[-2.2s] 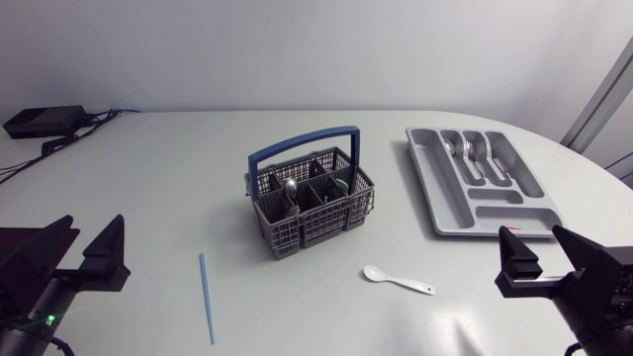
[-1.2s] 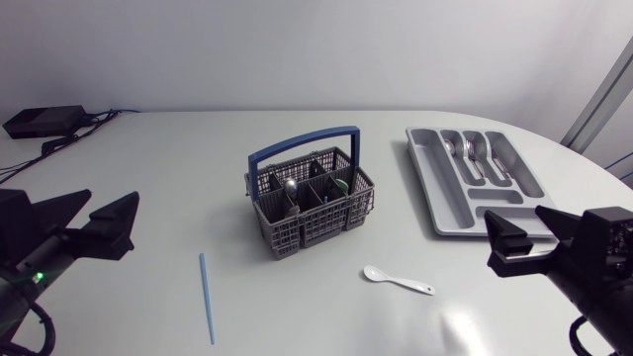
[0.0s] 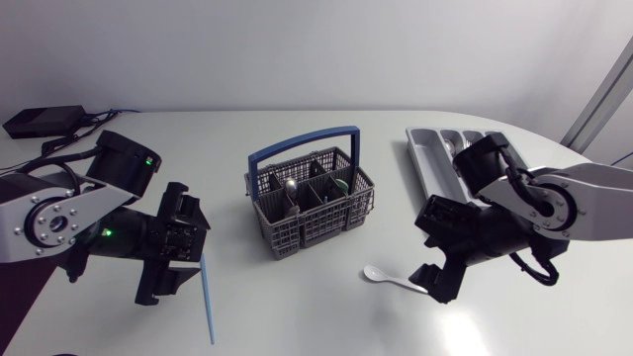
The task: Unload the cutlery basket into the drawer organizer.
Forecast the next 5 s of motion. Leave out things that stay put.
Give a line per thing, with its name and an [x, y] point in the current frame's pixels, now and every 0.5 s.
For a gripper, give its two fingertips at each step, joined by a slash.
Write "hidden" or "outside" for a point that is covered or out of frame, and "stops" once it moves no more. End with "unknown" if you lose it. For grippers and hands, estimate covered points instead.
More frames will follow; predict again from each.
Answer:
blue chopstick: [207, 298] [207, 298] [207, 298] [209, 301] [223, 289] [254, 248] [285, 208] [294, 153] [306, 111] [330, 116] [347, 123]
white spoon: [396, 280] [395, 282] [395, 290] [395, 299] [397, 298] [397, 298] [397, 298] [442, 276] [480, 259] [486, 261] [491, 262]
robot's left gripper: [205, 232]/[194, 275] [210, 255]/[183, 288] [211, 269]/[181, 297] [209, 265]/[179, 291] [203, 281]/[174, 313] [229, 240]/[214, 280] [252, 207]/[249, 254] [265, 196]/[265, 198] [284, 150]/[285, 152] [319, 156]/[320, 158] [319, 172]/[320, 173]
robot's right gripper: [404, 283]/[421, 245] [398, 305]/[403, 272] [402, 304]/[402, 292] [415, 312]/[414, 302] [425, 305]/[424, 284] [392, 312]/[399, 280] [391, 302]/[394, 293] [421, 310]/[421, 305] [487, 252]/[487, 248] [501, 242]/[499, 231] [486, 268]/[477, 239]

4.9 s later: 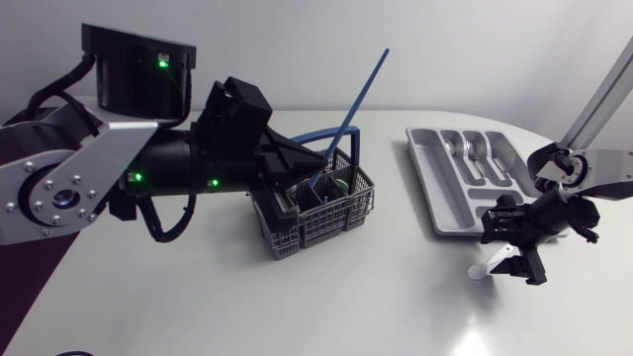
blue chopstick: [348, 120] [345, 133] [343, 139] [343, 141] [346, 138] [357, 129] [375, 129] [372, 115] [372, 106] [392, 107] [441, 121]
white spoon: [492, 262] [489, 262] [489, 261] [505, 248] [521, 214] [506, 226] stops
robot's left gripper: [320, 167]/[321, 168] [318, 176]/[319, 178] [317, 181]/[318, 183] [316, 183]/[317, 185] [318, 181]/[319, 183] [331, 178]/[332, 180] [354, 172]/[356, 173] [357, 159]/[358, 160] [359, 152]/[360, 153] [354, 147]/[355, 148] [297, 125]/[320, 151]
robot's right gripper: [487, 272]/[478, 241] [486, 265]/[480, 251] [477, 273]/[475, 269] [500, 241]/[499, 237] [513, 213]/[512, 209] [496, 226]/[494, 198] [414, 192]/[422, 163] [362, 134]/[374, 119] [347, 128]/[352, 123] [344, 134]/[345, 133] [426, 134]/[427, 134]

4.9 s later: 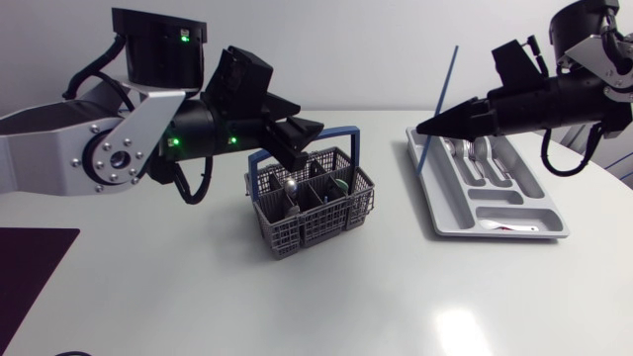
blue chopstick: [437, 112] [454, 160] [451, 182] hidden hidden hidden hidden hidden hidden [441, 193] [441, 193]
blue chopstick: [325, 204] [325, 204] [325, 204] hidden hidden [331, 158] [344, 172] [350, 178] [377, 182] [430, 170] [441, 181]
robot's left gripper: [295, 113]/[320, 134] [310, 166]/[323, 199] [320, 194]/[328, 227] [332, 194]/[336, 211] [326, 188]/[326, 188] [327, 129]/[327, 130] [339, 132]/[340, 133] [344, 135]/[344, 135] [312, 49]/[312, 49] [314, 139]/[321, 189] [328, 163]/[320, 205]
robot's right gripper: [411, 128]/[412, 128] [437, 169]/[438, 169] [436, 188]/[439, 188] [424, 187]/[443, 185] [407, 195]/[429, 187] [377, 188]/[399, 165] [330, 184]/[349, 150] [335, 187]/[336, 183] [369, 195]/[369, 194] [438, 171]/[439, 171] [436, 178]/[436, 178]

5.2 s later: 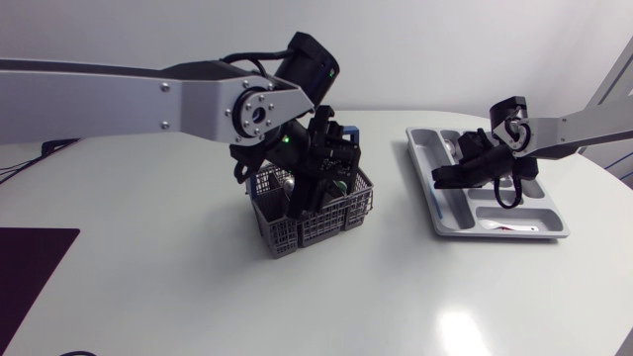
light green spoon: [339, 193] [339, 193] [339, 191] [344, 185] [358, 180] [370, 178] [372, 185] [381, 190] [414, 196] [447, 202] [488, 212]
robot's left gripper: [335, 164]/[325, 201] [338, 167]/[330, 190] [336, 182]/[333, 189] [335, 179]/[334, 181] [336, 153]/[335, 155] [350, 165]/[351, 167] [348, 180]/[349, 181] [349, 186]/[351, 187] [346, 137]/[348, 137] [273, 104]/[296, 117] [250, 168]/[266, 190]
robot's right gripper: [429, 184]/[438, 184] [416, 189]/[440, 185] [413, 192]/[440, 185] [404, 199]/[432, 187] [391, 189]/[422, 163] [377, 202]/[410, 164] [362, 194]/[381, 170] [362, 190]/[365, 186] [360, 198]/[362, 196] [425, 200]/[426, 197] [476, 217]/[476, 215]

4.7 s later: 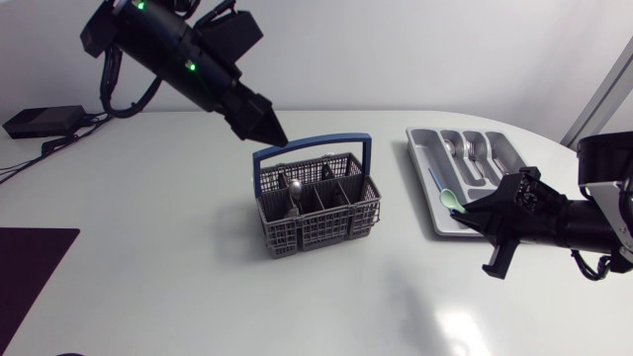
light green spoon: [463, 211] [505, 213] [506, 225] [507, 223] hidden [507, 222] hidden hidden hidden hidden [507, 222]
grey cutlery basket with blue handle: [315, 199] [315, 199] [315, 199] [315, 199] [315, 199] [315, 199] [315, 199] [315, 199] [309, 199] [305, 199] [303, 199]
metal spoon: [297, 196] [297, 196] [297, 196] [297, 196] [297, 196] hidden hidden hidden [288, 195] stops
robot's left gripper: [260, 135]/[279, 153] [246, 179]/[262, 202] [249, 192]/[264, 217] [260, 198]/[274, 227] [273, 197]/[291, 227] [284, 181]/[306, 209] [284, 191]/[302, 215] [261, 193]/[276, 213] [249, 190]/[261, 209] [239, 187]/[251, 206] [233, 186]/[245, 204]
robot's right gripper: [447, 213]/[448, 211] [489, 214]/[490, 212] [500, 223]/[500, 217] [502, 215]/[506, 194] [447, 222]/[461, 198] [430, 238]/[444, 213] [428, 243]/[442, 218] [425, 249]/[439, 224] [426, 254]/[440, 228] [420, 263]/[434, 236] [419, 265]/[433, 240]

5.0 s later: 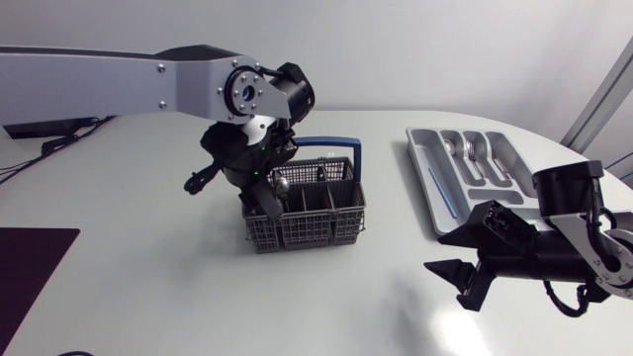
robot's left gripper: [233, 186]/[245, 204] [236, 179]/[248, 197] [212, 198]/[225, 215] [226, 207]/[236, 225] [224, 213]/[232, 231] stops
robot's right gripper: [419, 265]/[433, 240] [407, 270]/[422, 242] [313, 220]/[333, 197] [260, 209]/[284, 194] [239, 211]/[257, 202] [239, 217]/[247, 213] [239, 216]/[246, 213] [240, 215]/[247, 212] [237, 210]/[244, 208] [244, 209]/[247, 207] [244, 207]/[244, 207]

